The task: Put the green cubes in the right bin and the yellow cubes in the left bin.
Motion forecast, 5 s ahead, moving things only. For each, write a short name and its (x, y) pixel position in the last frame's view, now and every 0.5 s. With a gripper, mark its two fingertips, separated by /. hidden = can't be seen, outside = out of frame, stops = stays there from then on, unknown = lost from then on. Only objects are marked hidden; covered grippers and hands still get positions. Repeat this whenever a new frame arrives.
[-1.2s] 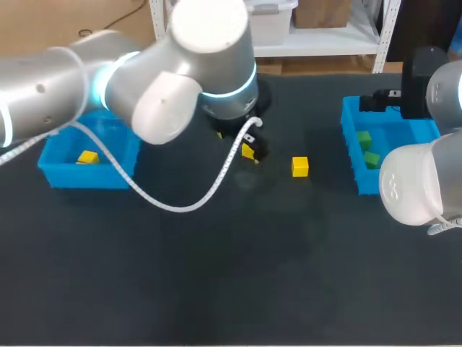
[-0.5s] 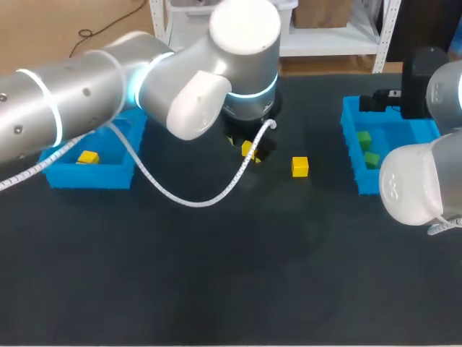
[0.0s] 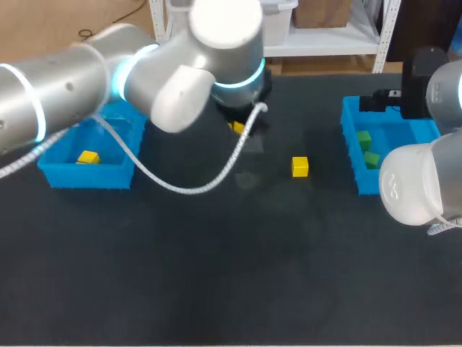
yellow cube: (240, 127) (157, 95) (100, 121) (114, 138) hidden hidden (122, 148) stops
yellow cube: (88, 160) (88, 160) (87, 160) (80, 159) (77, 158) (77, 158) (77, 158) (77, 158) (77, 158) (77, 158) hidden
robot's left gripper: (235, 126)/(246, 133) (144, 89)/(158, 94) (82, 122)/(105, 128) (141, 81)/(182, 97) (225, 111)/(254, 140) (264, 137)/(277, 173) (272, 139)/(272, 174) (283, 135)/(288, 165) (288, 138)/(294, 168) (289, 144)/(298, 175) (291, 146)/(301, 178)

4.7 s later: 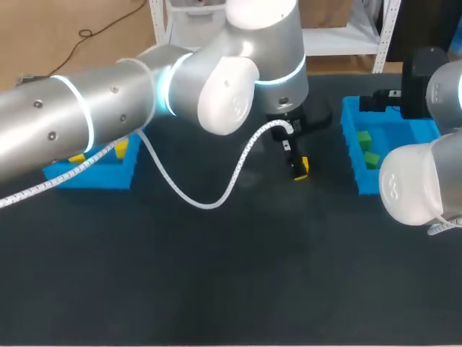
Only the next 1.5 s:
yellow cube: (300, 167) (300, 167) (286, 146) (222, 100)
robot's left gripper: (290, 145)/(299, 177) (294, 148)/(303, 175) (288, 152)/(293, 162) (223, 84)/(232, 93)

